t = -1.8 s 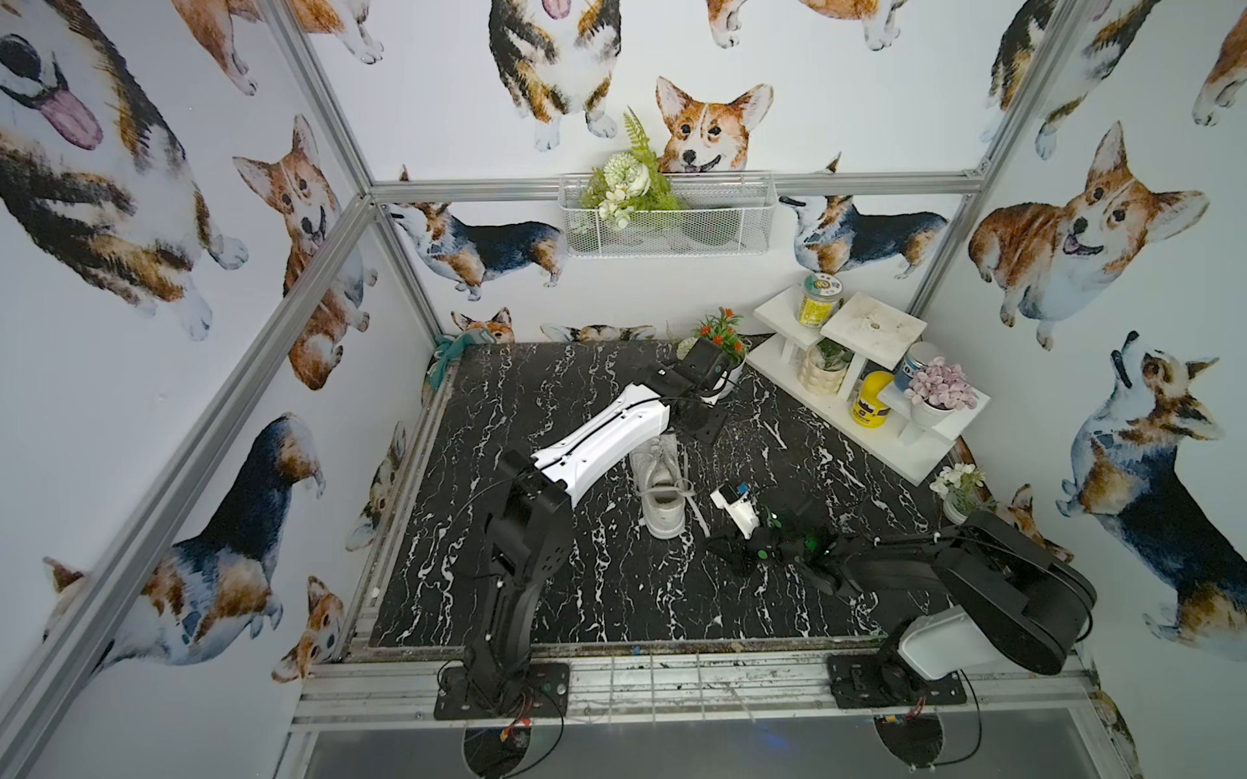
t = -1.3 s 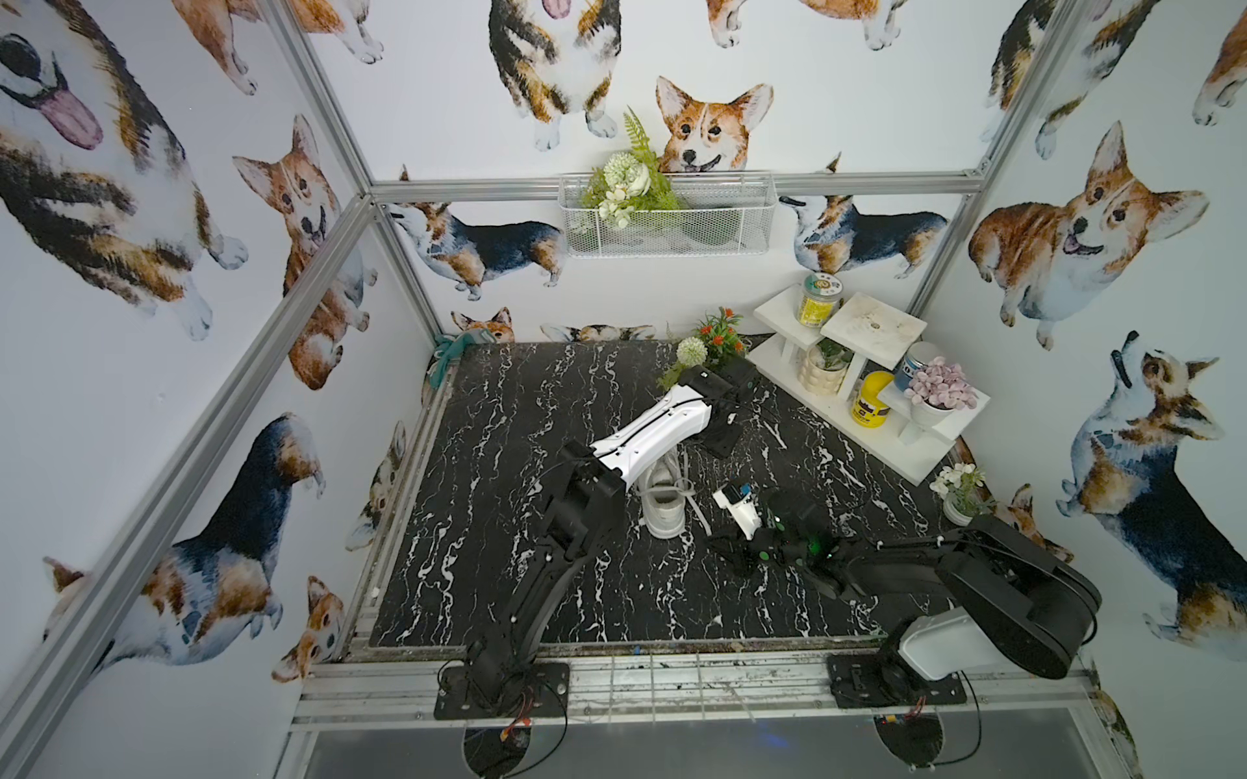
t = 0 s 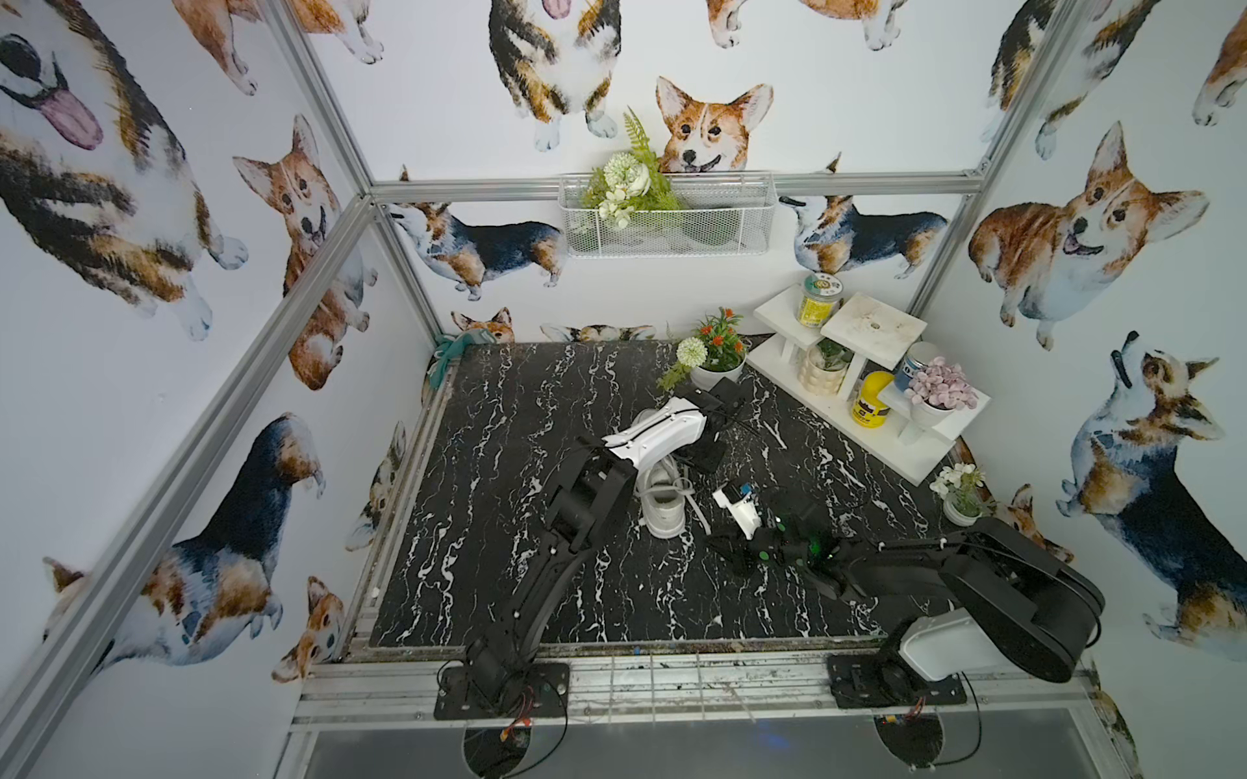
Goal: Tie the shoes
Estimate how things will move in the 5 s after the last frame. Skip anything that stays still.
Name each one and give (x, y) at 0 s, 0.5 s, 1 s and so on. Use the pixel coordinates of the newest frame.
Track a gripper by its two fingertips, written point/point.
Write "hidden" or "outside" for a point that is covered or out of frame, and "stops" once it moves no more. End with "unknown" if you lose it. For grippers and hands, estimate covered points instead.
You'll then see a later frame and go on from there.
white shoelace: (674, 481) (668, 484) (666, 485) (669, 474) (660, 455) (648, 435) (640, 422) (643, 435) (645, 446) (644, 451) (643, 456)
left gripper: (703, 475)/(686, 465) (694, 478)/(681, 470) (692, 476)/(686, 473) (703, 433)/(699, 431) (653, 414)/(650, 413) (583, 407)/(582, 409) (526, 407)/(526, 412) (505, 426)/(505, 431) (481, 440)/(481, 444) (472, 452)/(472, 457) (472, 451)/(473, 458)
right gripper: (705, 538)/(715, 549) (705, 538)/(715, 549) (707, 534)/(714, 541) (700, 513)/(704, 519) (704, 475)/(708, 481) (719, 433)/(723, 439) (740, 403)/(743, 410) (774, 419)/(775, 427) (803, 432)/(803, 440) (811, 443)/(811, 449) (810, 446)/(810, 455)

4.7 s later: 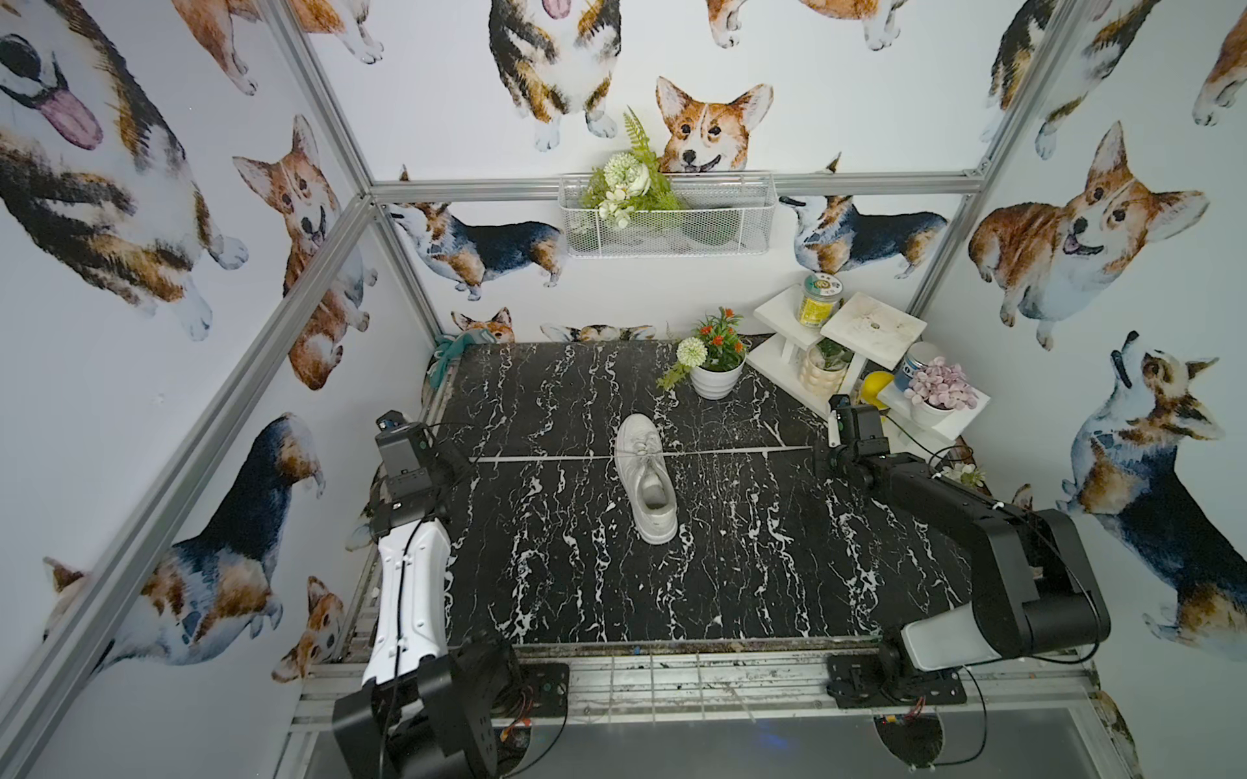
left gripper: (468, 458)/(468, 464) (475, 446)/(477, 454) (496, 393)/(506, 423) (508, 361)/(516, 398) (511, 354)/(516, 391) (507, 368)/(514, 402) (532, 395)/(539, 425) (599, 423)/(599, 449) (632, 431)/(628, 453) (637, 435)/(632, 448) (637, 436)/(636, 442)
right gripper: (814, 448)/(814, 454) (807, 444)/(807, 456) (756, 427)/(772, 452) (668, 435)/(687, 453) (615, 441)/(631, 453) (616, 437)/(624, 446) (624, 438)/(628, 443) (630, 442)/(634, 446) (632, 442)/(636, 446) (633, 442)/(638, 447) (652, 442)/(662, 455)

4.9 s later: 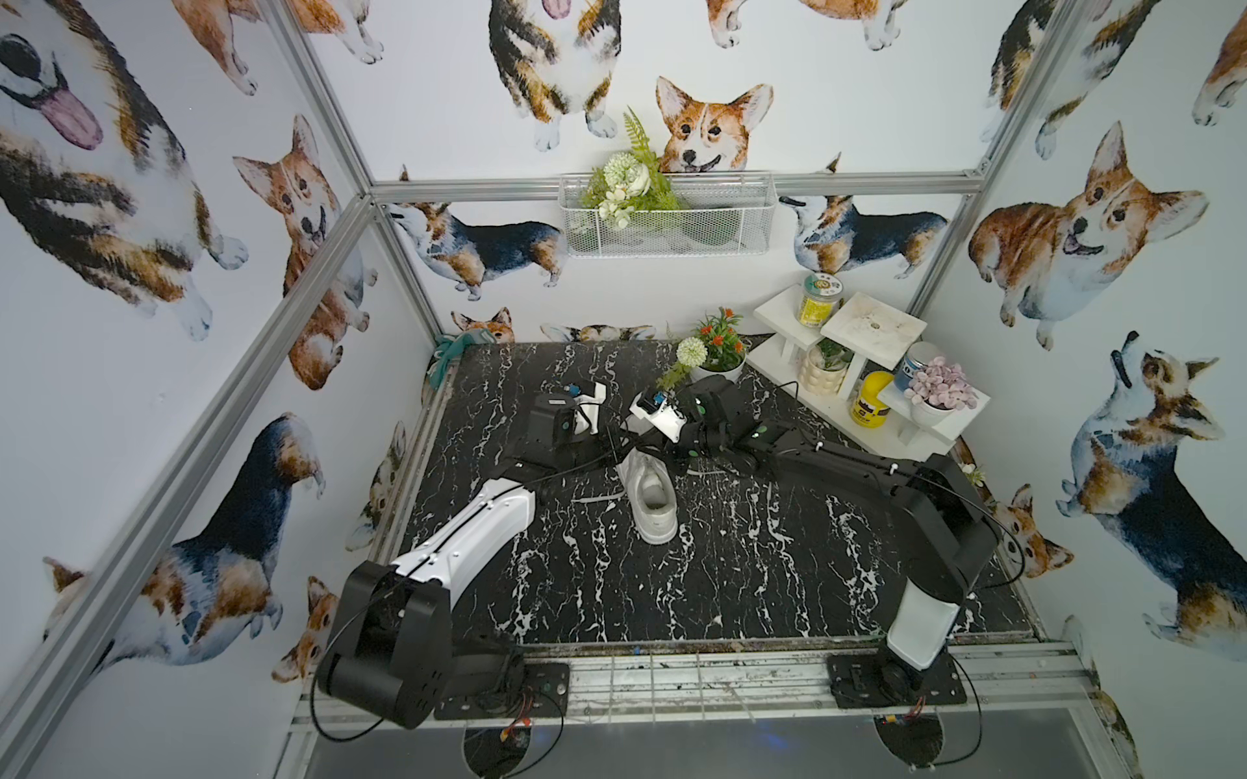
white shoelace: (651, 465) (651, 465) (651, 465) (649, 463) (635, 448) (628, 453) stops
left gripper: (637, 436)/(635, 442) (639, 436)/(637, 442) (639, 436)/(637, 442) (639, 436)/(637, 442) (641, 434)/(639, 440) (641, 434)/(639, 440) (641, 434)/(639, 440) (642, 434)/(640, 440) (637, 429)/(635, 439) (623, 421)/(621, 441) (602, 423)/(600, 445)
right gripper: (633, 440)/(641, 452) (727, 448)/(746, 469) (760, 473)/(777, 489) (745, 459)/(752, 467) (645, 382)/(649, 388) (602, 382)/(606, 388) (631, 395)/(639, 403) (674, 437)/(690, 451) (649, 450)/(665, 461) (641, 445)/(650, 451) (638, 441)/(643, 445)

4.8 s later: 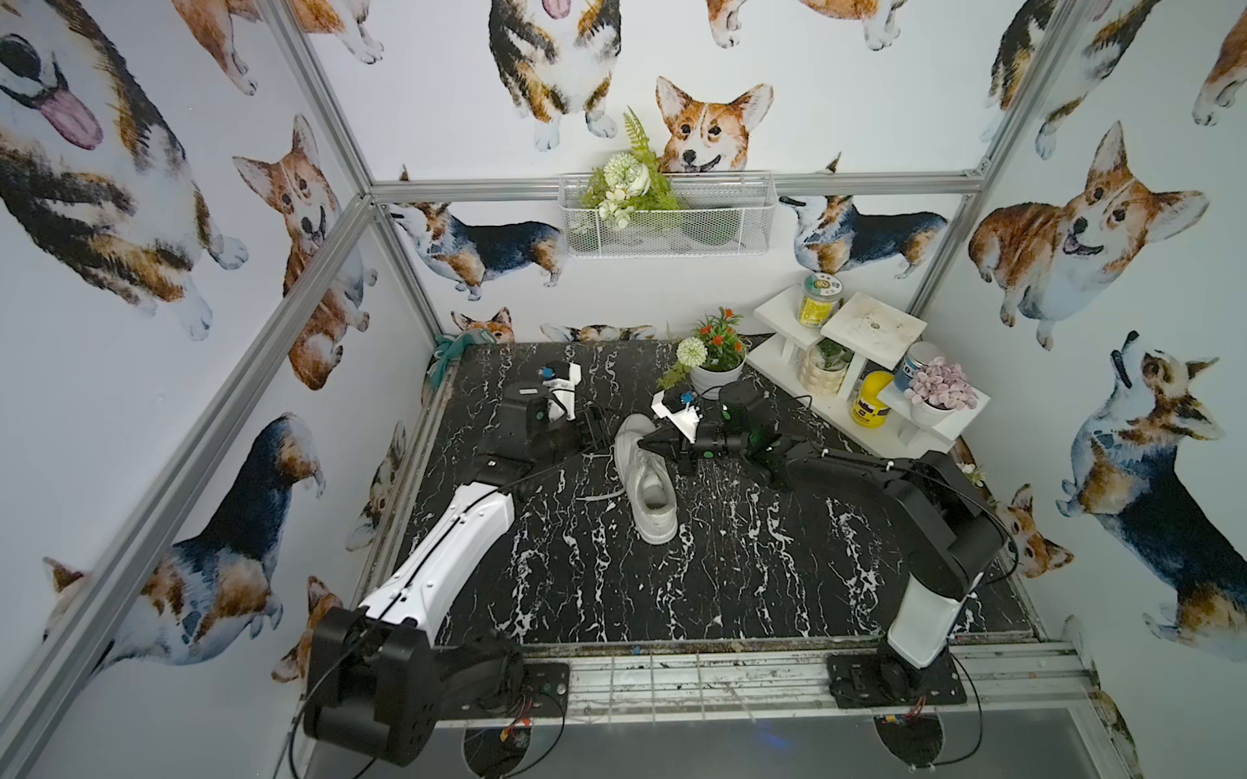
white shoelace: (633, 462) (630, 462) (629, 462) (628, 459) (624, 455) (623, 461) (633, 469) (647, 474) (651, 476) stops
left gripper: (616, 417)/(614, 442) (587, 430)/(585, 449) (588, 434)/(586, 445) (580, 425)/(578, 431) (560, 419)/(559, 427) (573, 466)/(572, 477) (630, 496)/(627, 505) (697, 491)/(693, 504) (674, 470)/(667, 487) (650, 448)/(641, 470) (643, 431)/(631, 454)

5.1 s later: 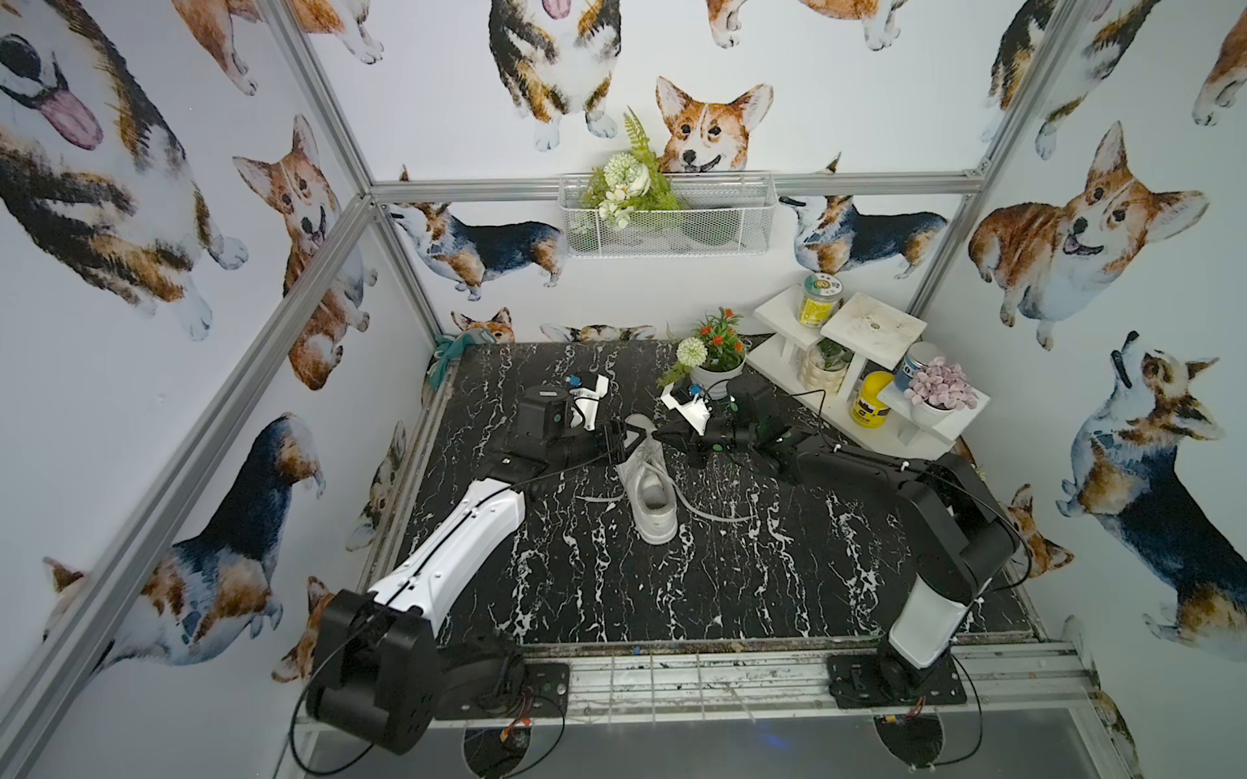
left gripper: (645, 428)/(631, 452) (653, 425)/(645, 441) (652, 428)/(648, 438) (649, 432)/(647, 438) (647, 432)/(645, 438) (647, 432)/(645, 438) (646, 431)/(644, 437) (645, 439)/(643, 445) (649, 459)/(647, 465) (653, 479)/(651, 485) (658, 494)/(656, 501)
right gripper: (651, 434)/(655, 438) (651, 434)/(656, 441) (668, 447)/(678, 458) (692, 465)/(707, 479) (686, 487)/(700, 501) (678, 493)/(688, 502) (684, 490)/(689, 497) (686, 468)/(692, 472) (683, 456)/(688, 461) (679, 447)/(684, 452) (676, 438)/(680, 444)

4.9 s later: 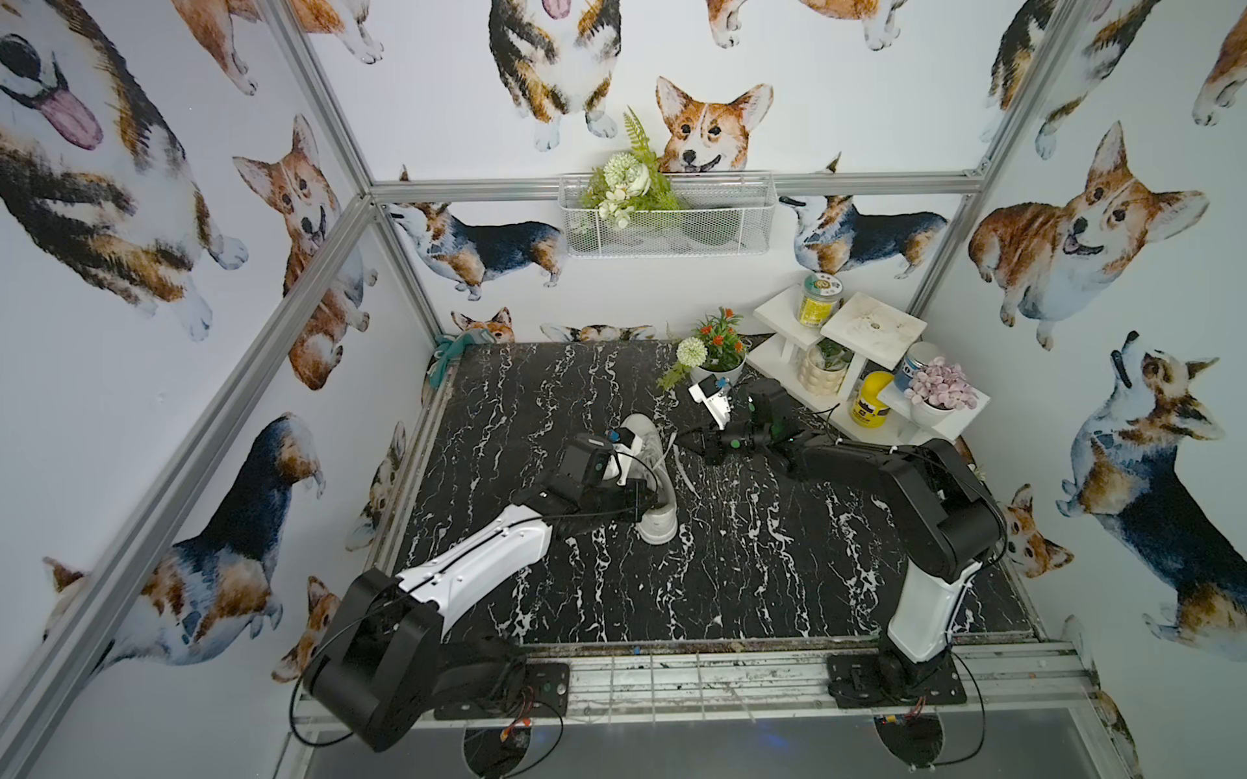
left gripper: (657, 497)/(655, 502) (668, 481)/(663, 490) (662, 462)/(656, 476) (647, 450)/(641, 467) (650, 449)/(644, 466) (651, 445)/(645, 464) (651, 442)/(645, 462) (651, 442)/(645, 462) (651, 442)/(645, 460) (651, 447)/(647, 457) (646, 436)/(642, 445)
right gripper: (676, 438)/(680, 444) (676, 439)/(680, 445) (674, 440)/(678, 446) (671, 442)/(675, 448) (670, 444)/(674, 450) (668, 447)/(672, 453) (661, 456)/(664, 462) (651, 454)/(657, 462) stops

